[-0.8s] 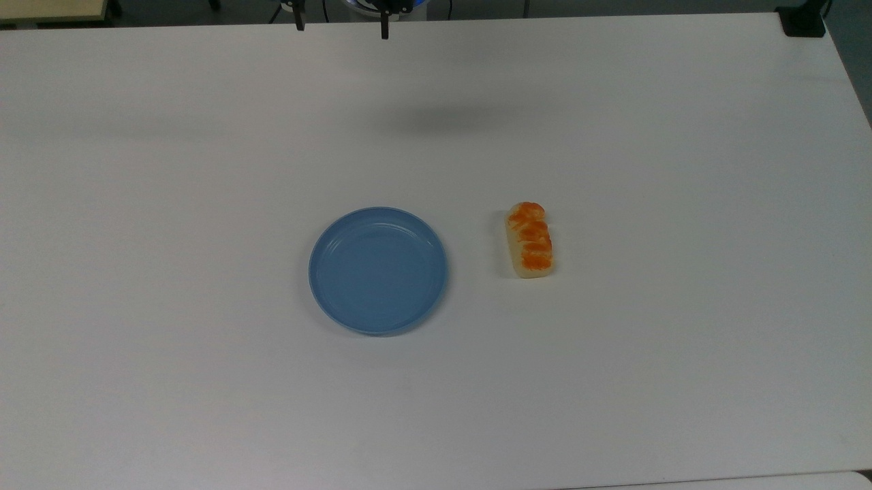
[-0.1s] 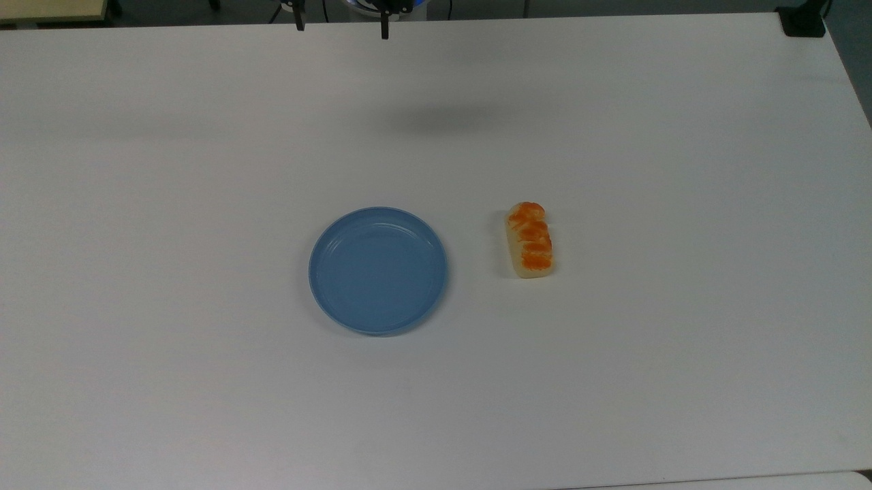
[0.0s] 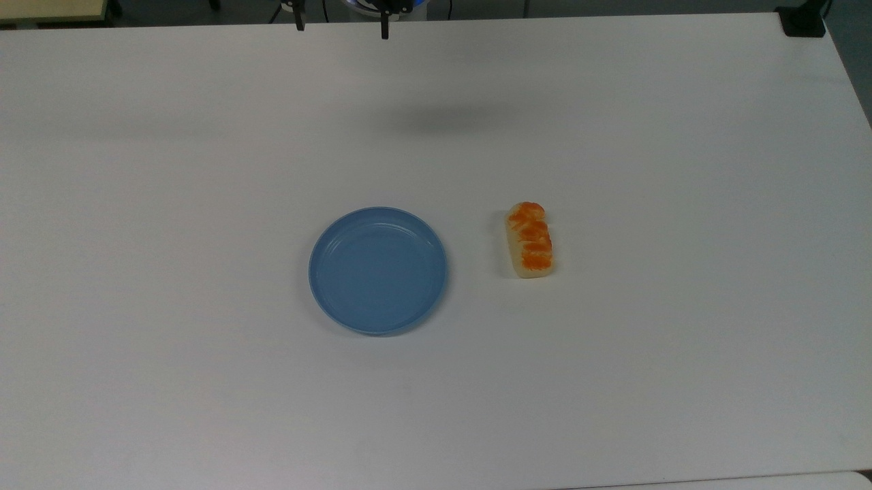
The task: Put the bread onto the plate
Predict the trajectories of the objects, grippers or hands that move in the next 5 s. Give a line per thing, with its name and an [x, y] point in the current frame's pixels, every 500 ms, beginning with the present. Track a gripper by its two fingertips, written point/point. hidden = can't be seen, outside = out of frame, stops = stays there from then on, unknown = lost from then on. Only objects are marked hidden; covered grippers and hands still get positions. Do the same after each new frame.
toasted bread loaf: [530, 240] [530, 240] [530, 240] [530, 240] [530, 240] [529, 240] [530, 243] [513, 243] [445, 236] [385, 252] [384, 267]
black robot gripper: [301, 30]/[386, 38] [306, 39]/[391, 47] [342, 83]/[424, 86] [411, 148]/[484, 150] [476, 209]/[542, 211] [500, 232]/[556, 233] [508, 240]/[547, 239] [497, 238]/[523, 236] [428, 231]/[455, 228] [369, 247]/[396, 245] [359, 264]/[400, 260]

